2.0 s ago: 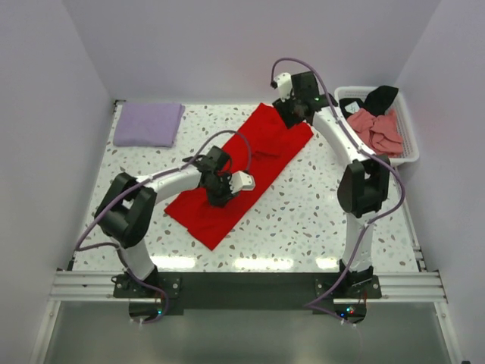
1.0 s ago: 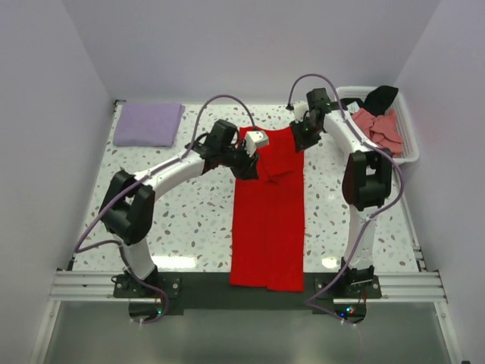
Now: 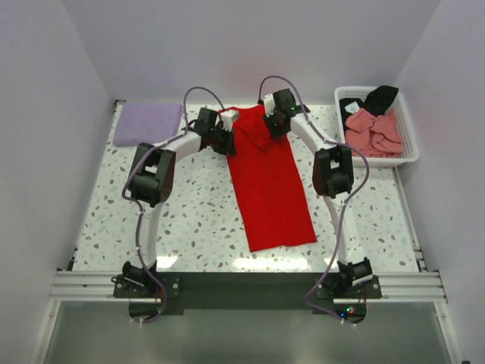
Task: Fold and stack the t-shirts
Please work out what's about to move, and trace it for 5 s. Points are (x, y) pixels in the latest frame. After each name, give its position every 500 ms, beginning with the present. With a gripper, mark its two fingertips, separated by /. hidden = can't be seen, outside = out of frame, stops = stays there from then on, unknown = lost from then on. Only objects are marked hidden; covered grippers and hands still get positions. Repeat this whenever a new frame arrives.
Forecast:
red t-shirt: (268, 179) (254, 171) (254, 171) (254, 171) (254, 171) (254, 171) (254, 171) (254, 171) (252, 173) (251, 178) (251, 167)
robot's left gripper: (234, 152)/(235, 153) (227, 143)/(229, 143) (207, 109)/(224, 128) (225, 214)/(223, 234) (233, 225)/(230, 236) (230, 227)/(226, 241) (227, 235)/(226, 240) (227, 238)/(226, 240) (222, 243)/(222, 243) (219, 247)/(219, 247) (223, 206)/(223, 206)
robot's right gripper: (272, 138)/(275, 136) (268, 134)/(278, 127) (271, 114)/(290, 97) (288, 214)/(289, 193) (283, 229)/(280, 220) (282, 233)/(278, 222) (286, 243)/(281, 231) (285, 245)/(282, 237) (284, 239)/(284, 239) (287, 244)/(287, 244) (281, 211)/(281, 211)

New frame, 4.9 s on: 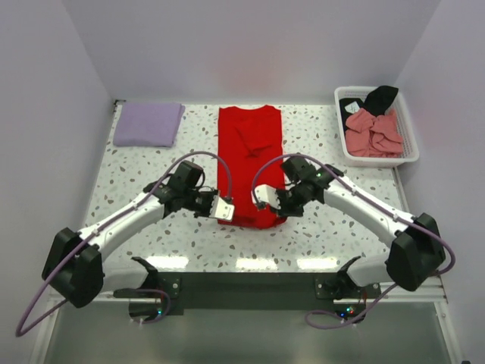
red t-shirt: (251, 168) (251, 159) (250, 154) (249, 152) (249, 150) (249, 150) (249, 150) (249, 150) (249, 144) (249, 158) (250, 190)
robot's left gripper: (223, 211)/(223, 211) (224, 169)/(224, 169) (225, 150)/(225, 150) (224, 146)/(224, 146) (221, 141)/(222, 149) (212, 142)/(214, 154) (219, 179)/(217, 191) (218, 185)/(217, 194) (215, 176)/(215, 176) (213, 179)/(213, 180) (209, 208)/(209, 208)
robot's right gripper: (281, 216)/(281, 216) (278, 177)/(278, 177) (275, 158)/(275, 158) (274, 156)/(274, 156) (276, 157)/(276, 145) (279, 148)/(282, 140) (275, 202)/(275, 193) (274, 195)/(274, 193) (275, 180)/(275, 180) (281, 182)/(281, 181) (287, 204)/(287, 204)

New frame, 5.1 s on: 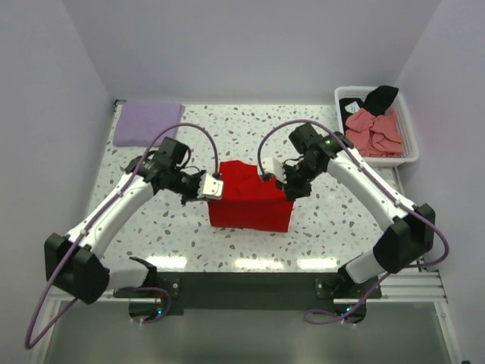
red t-shirt: (251, 198) (250, 202) (249, 205) (242, 224) stops
robot's left gripper: (212, 199)/(212, 199) (223, 165)/(223, 165) (218, 185)/(218, 185) (219, 189)/(218, 197) (245, 198)/(242, 209) (246, 206)/(245, 208) (246, 208)/(246, 208) (246, 206)/(246, 206) (246, 207)/(246, 207) (245, 205)/(245, 205) (248, 193)/(248, 193)
robot's right gripper: (288, 199)/(288, 199) (283, 177)/(283, 177) (280, 192)/(280, 192) (276, 198)/(277, 191) (257, 184)/(258, 184) (254, 183)/(255, 183) (246, 195)/(247, 195) (245, 205)/(245, 205) (246, 197)/(246, 197) (244, 215)/(244, 215) (246, 218)/(246, 218)

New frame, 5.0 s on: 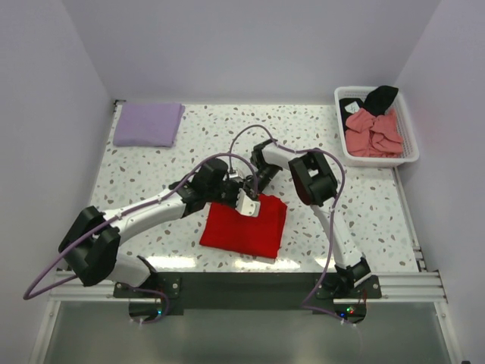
red t-shirt: (243, 222) (246, 217) (247, 212) stops
robot's left gripper: (248, 192)/(248, 192) (251, 184)/(251, 184) (249, 187)/(249, 187) (250, 187)/(250, 187) (230, 134)/(232, 147) (224, 166)/(227, 174) (226, 173)/(229, 180) (232, 180)/(232, 180) (223, 183)/(223, 183) stops
robot's right gripper: (246, 218)/(246, 218) (246, 215)/(247, 215) (248, 199)/(248, 198) (256, 181)/(259, 175) (284, 168)/(290, 163) (274, 191)/(277, 187) (271, 194)/(274, 189) stops

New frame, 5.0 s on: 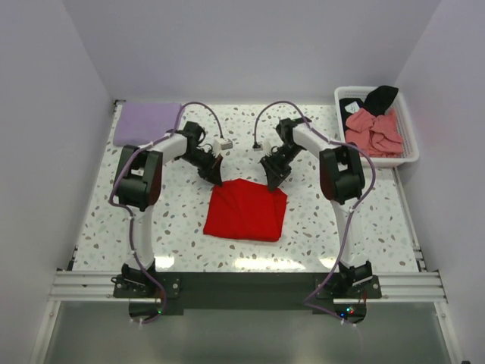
red t-shirt: (246, 211) (246, 211) (247, 210) (248, 209) (249, 209) (250, 209) (250, 205) (251, 201) (251, 197) (249, 191) (249, 191)
robot's left gripper: (222, 184)/(222, 184) (222, 184)/(222, 184) (222, 184)/(222, 184) (224, 184)/(224, 184) (225, 184)/(225, 184) (225, 184)/(225, 184) (225, 183)/(225, 183) (224, 171)/(224, 171) (217, 175)/(217, 175) (213, 165)/(216, 168) (244, 183)/(249, 188)
robot's right gripper: (269, 191)/(272, 189) (267, 191)/(272, 189) (270, 190)/(274, 188) (272, 189)/(275, 187) (274, 185)/(274, 185) (284, 183)/(284, 183) (290, 179)/(290, 179) (285, 175)/(285, 175) (281, 172)/(281, 172) (275, 166)/(284, 160) (258, 179)/(263, 175)

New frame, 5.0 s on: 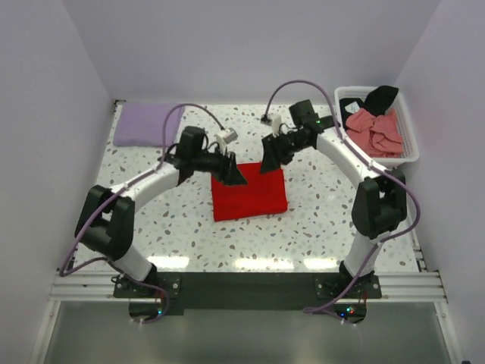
red t-shirt: (249, 191) (247, 190) (245, 189) (243, 189) (243, 189) (243, 189) (245, 188) (246, 189) (242, 191) (235, 183) (227, 163)
robot's left gripper: (240, 176)/(246, 182) (241, 214)/(246, 213) (225, 212)/(228, 212) (192, 182)/(200, 183) (161, 181)/(178, 178) (159, 186)/(176, 182) (169, 198)/(185, 191) (199, 195)/(210, 187) (211, 192)/(219, 181) (218, 183)/(218, 183) (207, 144)/(208, 144)
robot's right gripper: (260, 173)/(266, 169) (262, 214)/(266, 216) (271, 211)/(276, 214) (271, 179)/(278, 175) (211, 206)/(215, 198) (205, 216)/(209, 208) (213, 212)/(213, 212) (214, 205)/(214, 205) (206, 197)/(206, 197) (202, 195)/(202, 195) (217, 169)/(233, 152)

